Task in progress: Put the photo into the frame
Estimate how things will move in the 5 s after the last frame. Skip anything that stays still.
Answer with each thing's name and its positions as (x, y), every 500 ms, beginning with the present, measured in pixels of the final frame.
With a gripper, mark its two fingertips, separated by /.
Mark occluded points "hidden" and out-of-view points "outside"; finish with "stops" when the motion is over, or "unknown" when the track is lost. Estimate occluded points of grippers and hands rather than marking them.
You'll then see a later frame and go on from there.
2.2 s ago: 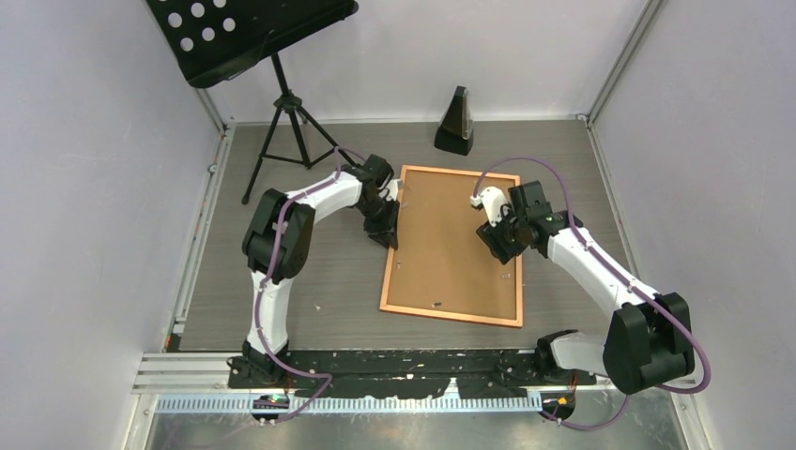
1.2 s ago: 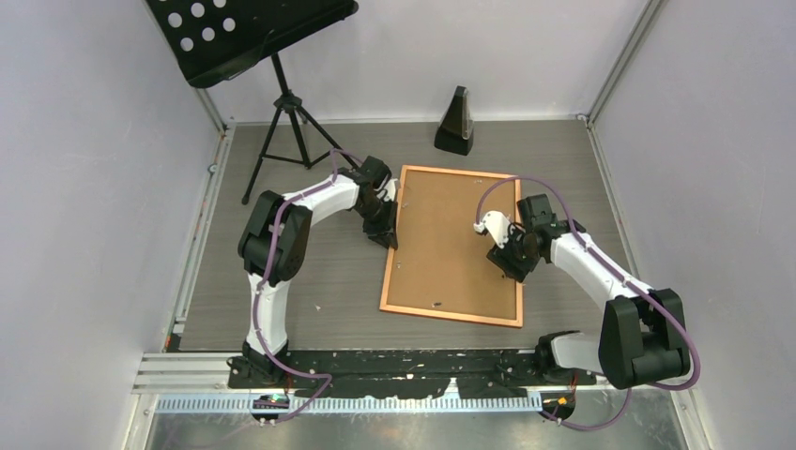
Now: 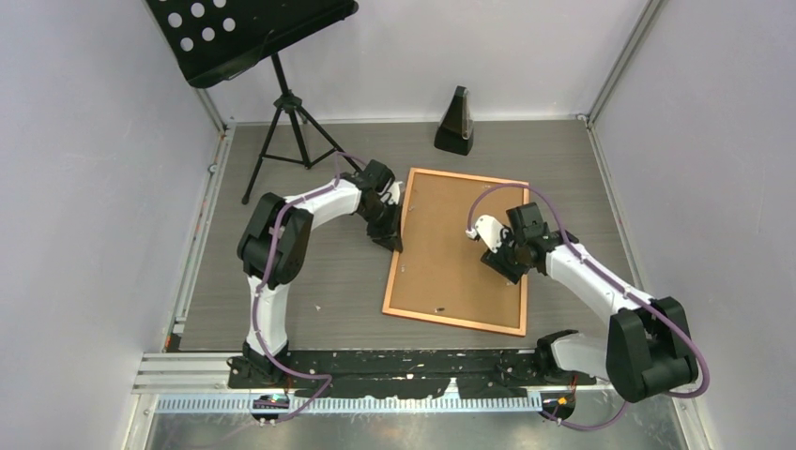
robot's right gripper: (504, 274)/(514, 256) (508, 289)/(518, 271) (512, 292)/(521, 274) (514, 286)/(524, 269) (517, 281)/(528, 264) (513, 277)/(525, 262) (509, 275)/(521, 259) (514, 270)/(526, 255) (513, 273)/(524, 258) (517, 272)/(529, 256) (525, 269)/(537, 254)

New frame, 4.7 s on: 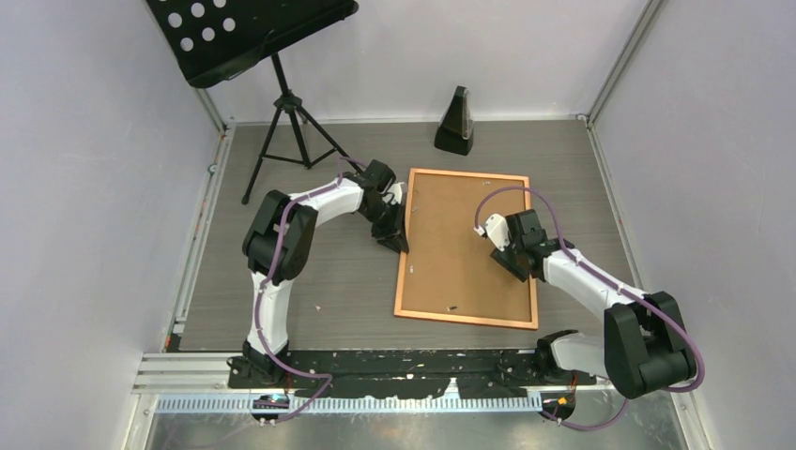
robot's right gripper: (522, 269)/(535, 255) (527, 271)/(539, 256) (527, 273)/(539, 258) (526, 279)/(537, 263) (526, 280)/(535, 263) (526, 279)/(536, 262) (520, 252)/(536, 240) (520, 207)/(538, 199) (521, 214)/(539, 207) (520, 223)/(538, 216) (524, 223)/(541, 216)

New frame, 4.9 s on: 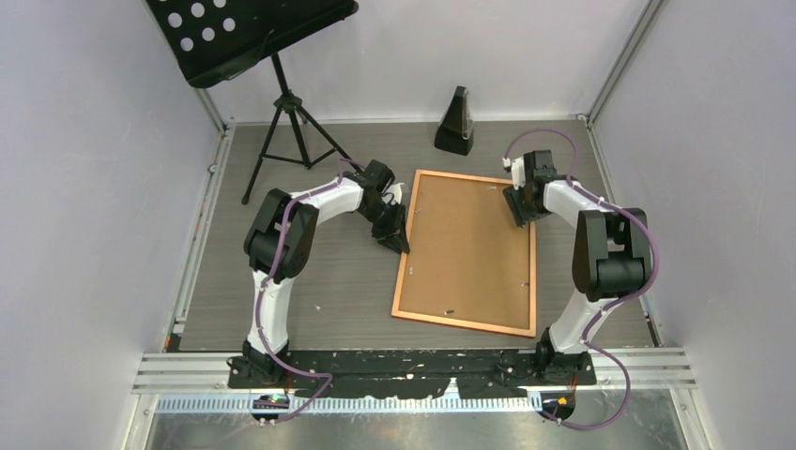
robot's right gripper: (522, 223)/(540, 216) (526, 223)/(544, 216) (528, 228)/(544, 219) (531, 230)/(546, 220) (532, 230)/(547, 222) (536, 228)/(552, 221) (537, 225)/(554, 219) (535, 219)/(552, 214) (534, 214)/(551, 211) (531, 213)/(548, 211) (522, 206)/(540, 203)

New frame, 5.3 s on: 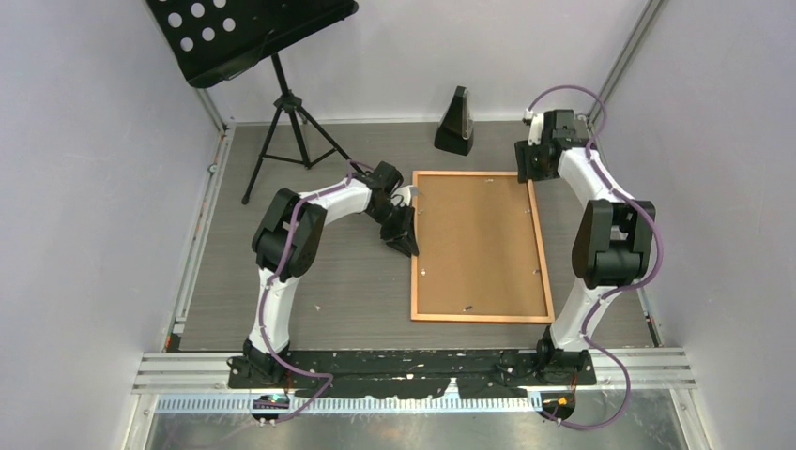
robot's right gripper: (519, 181)/(536, 178) (490, 179)/(506, 175) (493, 180)/(508, 174) (495, 182)/(509, 175) (492, 178)/(507, 171) (491, 178)/(506, 171) (489, 178)/(504, 171) (486, 177)/(501, 170) (485, 177)/(500, 170) (485, 178)/(501, 173) (483, 180)/(499, 177)

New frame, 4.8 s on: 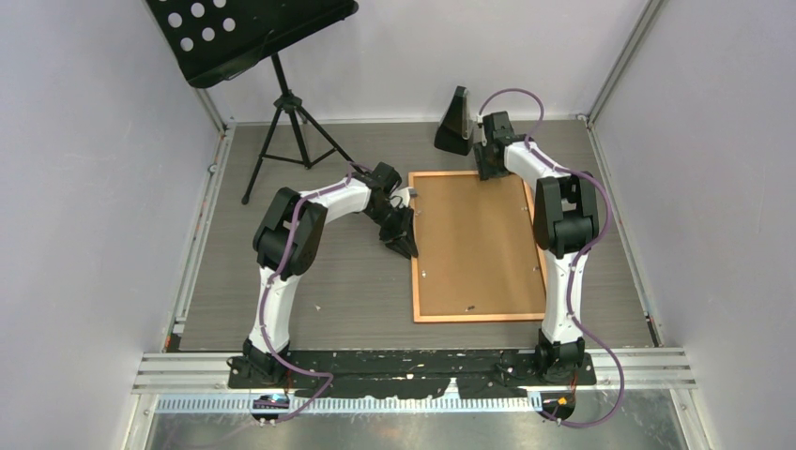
wooden picture frame: (478, 245) (478, 245) (478, 245) (478, 245) (476, 245) (475, 245) (475, 245) (474, 245) (473, 247) (472, 256) (471, 261)
robot's left gripper: (414, 257)/(417, 256) (414, 257)/(417, 256) (414, 257)/(417, 256) (412, 255)/(415, 255) (411, 255)/(414, 254) (410, 254)/(413, 254) (405, 254)/(414, 253) (389, 229)/(413, 229) (386, 211)/(409, 213) stops
robot's right gripper: (485, 179)/(500, 175) (485, 179)/(501, 177) (490, 197)/(506, 193) (507, 211)/(523, 207) (530, 227)/(546, 225) (530, 234)/(542, 234) (531, 234)/(536, 234) (531, 234)/(536, 234) (530, 235)/(535, 234) (528, 238)/(533, 237) (527, 241)/(531, 240)

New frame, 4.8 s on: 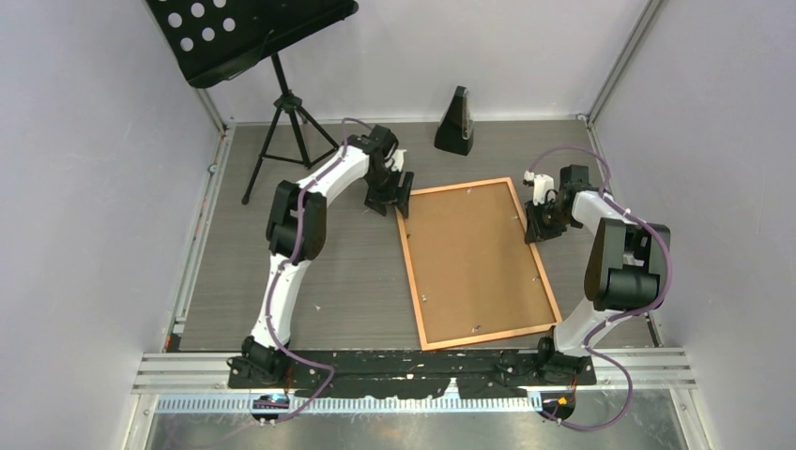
robot's left gripper: (387, 215)/(408, 216) (395, 230)/(418, 234) (396, 230)/(415, 236) (391, 236)/(407, 242) (389, 233)/(409, 241) (389, 230)/(408, 236) (390, 230)/(407, 237) (395, 232)/(406, 237) (397, 233)/(406, 236) (392, 230)/(409, 238) (389, 228)/(413, 240)

